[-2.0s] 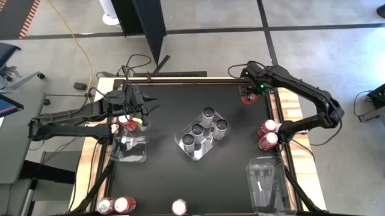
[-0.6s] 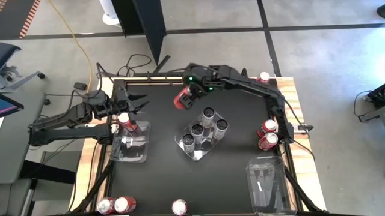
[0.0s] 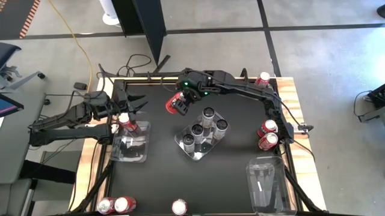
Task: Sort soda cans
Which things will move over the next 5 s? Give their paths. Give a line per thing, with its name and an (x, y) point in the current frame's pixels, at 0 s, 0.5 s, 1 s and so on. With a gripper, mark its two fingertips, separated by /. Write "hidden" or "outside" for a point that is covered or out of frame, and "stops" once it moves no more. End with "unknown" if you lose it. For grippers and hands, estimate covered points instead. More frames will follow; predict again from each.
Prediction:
red soda can: (128, 122) (128, 122) (128, 122) (128, 122) (128, 122) (128, 120) (130, 117) (140, 114) (157, 114) (162, 114) (162, 114)
clear plastic bin: (131, 141) (131, 141) (131, 139) (131, 137) (131, 136) (131, 135) (133, 131) (143, 128) (158, 128) (163, 128) (163, 128)
left gripper: (146, 95)/(148, 102) (145, 113)/(144, 121) (144, 139)/(142, 146) (137, 155)/(132, 162) (135, 154)/(129, 160) (135, 152)/(130, 156) (138, 148)/(134, 152) (148, 146)/(145, 149) (160, 146)/(158, 148) (164, 146)/(162, 149) (158, 136)/(155, 148)

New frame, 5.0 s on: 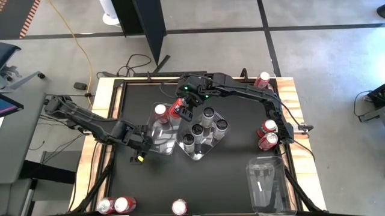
red soda can: (177, 108) (175, 107) (173, 110) (171, 114) (169, 116) stops
left gripper: (158, 136)/(155, 148) (144, 129)/(144, 141) (145, 126)/(145, 138) (147, 121)/(149, 134) (159, 116)/(161, 128) (163, 116)/(165, 127) (163, 116)/(165, 127) (164, 116)/(165, 127) (163, 116)/(165, 127) (161, 115)/(163, 127) (157, 113)/(160, 125)
right gripper: (174, 103)/(181, 116) (172, 102)/(179, 115) (170, 106)/(176, 118) (168, 109)/(174, 121) (166, 111)/(172, 123) stops

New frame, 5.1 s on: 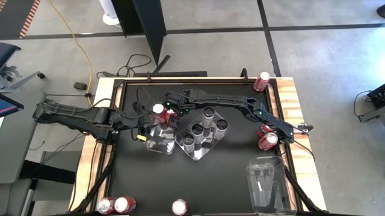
left gripper: (156, 113)/(159, 125) (156, 113)/(159, 125) (151, 112)/(153, 124) (149, 112)/(151, 124) (145, 118)/(146, 130) (139, 135)/(137, 147) (132, 152)/(127, 164) (127, 166)/(119, 178) (123, 178)/(113, 188) (123, 191)/(113, 201) (127, 198)/(119, 209)
right gripper: (167, 112)/(171, 125) (167, 114)/(171, 130) (167, 114)/(171, 131) (167, 114)/(171, 132) (168, 114)/(171, 133) (169, 115)/(171, 134) (170, 115)/(170, 136) (170, 119)/(170, 140) (170, 127)/(169, 148) (169, 134)/(168, 156) (173, 143)/(173, 166)

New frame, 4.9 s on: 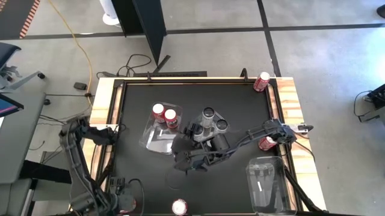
left gripper: (127, 199)/(119, 209) (127, 197)/(119, 208) (127, 196)/(119, 208) (127, 196)/(119, 209) (127, 196)/(120, 210) (128, 197)/(124, 212) (130, 198)/(128, 213) stops
right gripper: (173, 142)/(173, 166) (176, 146)/(177, 170) (179, 149)/(180, 173) stops

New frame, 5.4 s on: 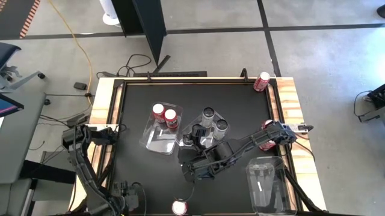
red soda can: (127, 205) hidden hidden hidden (129, 177) (141, 140) (155, 123) (158, 125) (157, 125) stops
left gripper: (134, 199)/(129, 212) (133, 197)/(127, 211) (132, 196)/(126, 209) (132, 191)/(125, 204) (135, 171)/(129, 183) (145, 134)/(142, 146) (156, 117)/(156, 130) (159, 119)/(160, 132) (158, 119)/(159, 132) (158, 118)/(159, 131) (158, 116)/(160, 130)
right gripper: (179, 150)/(180, 174) (181, 151)/(182, 175) (182, 152)/(184, 176) (186, 153)/(188, 177) (196, 154)/(196, 177) (206, 149)/(203, 170) (219, 144)/(214, 162) (235, 145)/(231, 165) (239, 142)/(234, 162) stops

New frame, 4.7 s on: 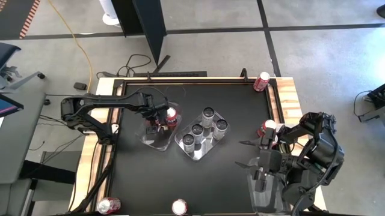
left gripper: (158, 117)/(159, 130) (158, 115)/(160, 130) (157, 112)/(160, 128) (155, 108)/(158, 124) (153, 104)/(156, 120) (158, 115)/(161, 131) (161, 127)/(163, 144) (158, 131)/(161, 149) (159, 137)/(158, 155) (157, 136)/(153, 155) (152, 133)/(149, 151)
right gripper: (239, 142)/(234, 162) (239, 142)/(234, 162) (238, 141)/(233, 161) (235, 138)/(230, 157) (233, 136)/(228, 154) (222, 119)/(224, 134) (224, 104)/(230, 115) (248, 106)/(251, 115) (255, 117)/(260, 126) (258, 123)/(264, 132) (258, 124)/(264, 134)

